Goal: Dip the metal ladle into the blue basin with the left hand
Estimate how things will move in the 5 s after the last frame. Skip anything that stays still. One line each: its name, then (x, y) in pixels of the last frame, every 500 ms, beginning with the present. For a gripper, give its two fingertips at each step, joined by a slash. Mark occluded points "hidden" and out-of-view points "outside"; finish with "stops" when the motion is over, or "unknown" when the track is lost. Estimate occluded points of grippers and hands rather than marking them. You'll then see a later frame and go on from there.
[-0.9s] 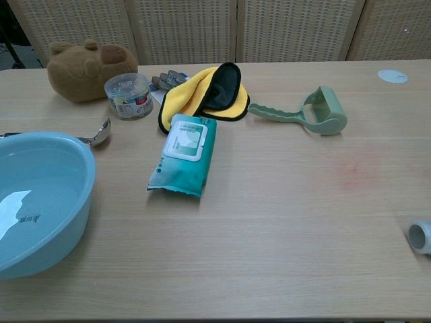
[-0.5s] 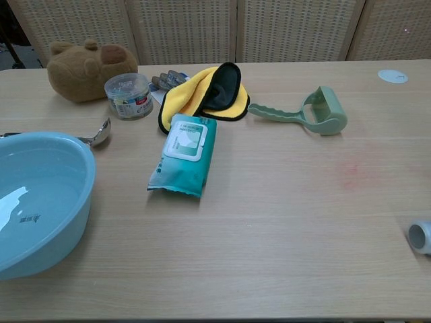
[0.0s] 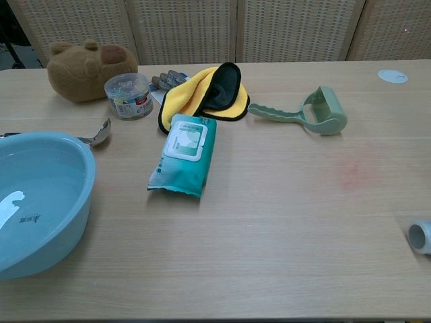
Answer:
metal ladle: (59, 137) (59, 137) (59, 137) (59, 137) (59, 138) (63, 130) (65, 98) (22, 65) (5, 119) (20, 142) (35, 171)
black two-finger gripper: outside outside outside (32, 128)/(18, 141) (33, 134)/(22, 142) (33, 123)/(28, 129) (30, 86)/(26, 93) outside outside outside (3, 111)/(0, 118)

